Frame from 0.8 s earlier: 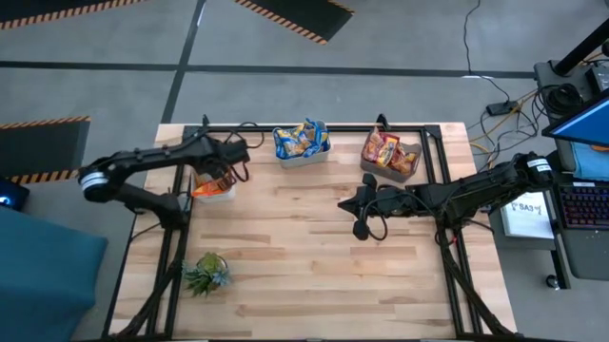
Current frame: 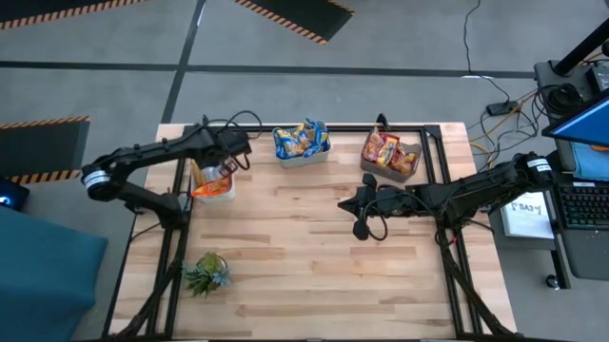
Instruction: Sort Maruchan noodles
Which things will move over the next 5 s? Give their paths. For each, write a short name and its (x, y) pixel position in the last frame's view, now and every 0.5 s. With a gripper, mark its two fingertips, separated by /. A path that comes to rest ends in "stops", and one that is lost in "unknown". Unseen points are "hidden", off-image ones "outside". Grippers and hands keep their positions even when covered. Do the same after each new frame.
robot's left gripper: (210, 147)/(214, 152) (213, 159)/(215, 162) (235, 157)/(237, 160) (248, 179)/(248, 182) (240, 187)/(240, 189) stops
robot's right gripper: (338, 205)/(338, 205) (338, 205)/(338, 205) (343, 205)/(343, 205) (372, 195)/(372, 194) (390, 192)/(390, 192) (388, 187)/(388, 187) stops

